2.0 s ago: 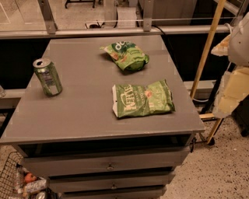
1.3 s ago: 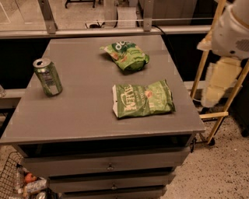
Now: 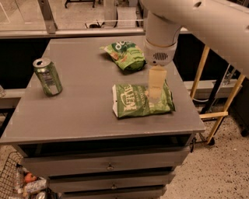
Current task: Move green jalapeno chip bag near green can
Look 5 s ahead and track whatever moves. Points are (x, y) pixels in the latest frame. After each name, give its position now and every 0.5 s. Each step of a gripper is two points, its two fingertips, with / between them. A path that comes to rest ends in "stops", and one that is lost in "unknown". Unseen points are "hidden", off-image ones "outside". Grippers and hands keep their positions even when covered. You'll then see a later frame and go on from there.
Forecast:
green Kettle jalapeno chip bag: (143, 99) (143, 99) (143, 99) (143, 99) (143, 99) (143, 94) (143, 92) (140, 69) (139, 51) (122, 55) (103, 64)
robot gripper: (154, 101)/(149, 59) (155, 102)/(151, 63) (160, 103)/(156, 67) (161, 102)/(158, 74) (159, 101)/(157, 80) (158, 99)/(157, 86) (158, 98)/(158, 89) (158, 74)/(157, 68) (159, 57)/(157, 51) (143, 58)/(142, 53) (123, 63)/(122, 58)

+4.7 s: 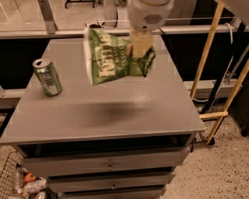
green Kettle jalapeno chip bag: (116, 56) (96, 68) (76, 80) (73, 86) (71, 89) (66, 93) (60, 96) (59, 96) (58, 95) (64, 95) (66, 95)
green soda can: (48, 77) (48, 77) (48, 77) (48, 77) (48, 77) (48, 77) (48, 77) (48, 77) (48, 77) (47, 73) (46, 71)
robot gripper: (138, 59)/(137, 53) (116, 66)/(115, 61) (95, 73)/(93, 68) (91, 77)/(89, 72) (89, 80)/(87, 75) (83, 83)/(81, 78) (77, 86)/(75, 81) (76, 86)/(74, 81) (76, 85)/(74, 80) (83, 91)/(68, 74) (87, 94)/(63, 65)

